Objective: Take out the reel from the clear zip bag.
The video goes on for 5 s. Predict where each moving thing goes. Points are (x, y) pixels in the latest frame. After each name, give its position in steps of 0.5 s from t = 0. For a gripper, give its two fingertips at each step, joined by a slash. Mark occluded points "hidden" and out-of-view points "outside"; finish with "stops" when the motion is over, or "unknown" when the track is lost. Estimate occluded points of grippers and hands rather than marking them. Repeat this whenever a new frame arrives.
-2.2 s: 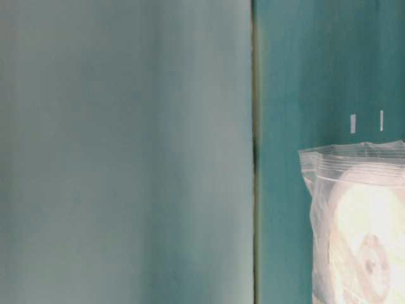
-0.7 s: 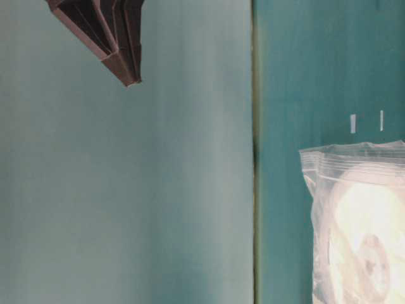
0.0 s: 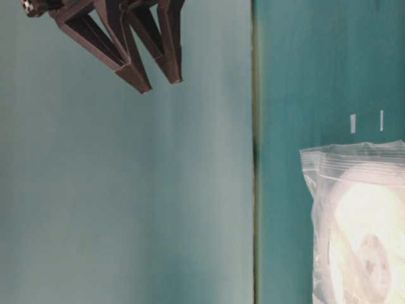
black robot gripper: (146, 91)/(177, 82) (149, 93)/(178, 83) (149, 93)/(178, 83) (157, 91)/(187, 81) (176, 87)/(206, 75) (264, 98)/(288, 76) (340, 122)/(357, 93) (342, 158)/(358, 130) (342, 175)/(358, 146) (346, 184)/(361, 155) (355, 186)/(369, 156)

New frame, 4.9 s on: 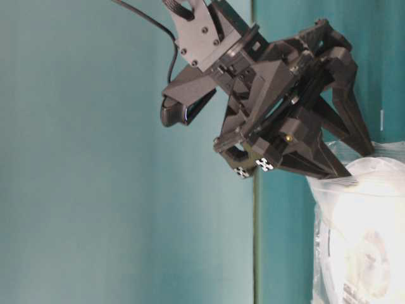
white component reel: (370, 262) (370, 262) (372, 265) (373, 260) (375, 220) (377, 181) (378, 139) (378, 94) (378, 49) (378, 22) (378, 21)
black robot gripper: (356, 183)/(370, 153) (351, 196)/(365, 166) (359, 186)/(368, 169) (365, 170)/(371, 163) (367, 131)/(372, 124) (369, 93)/(373, 86) (370, 70)/(374, 63) outside outside outside outside

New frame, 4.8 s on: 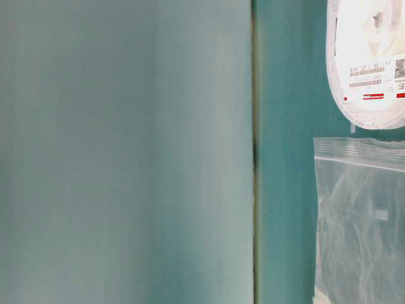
black robot gripper: outside outside outside outside outside outside outside outside outside (130, 11)/(138, 9) (91, 1)/(100, 1)

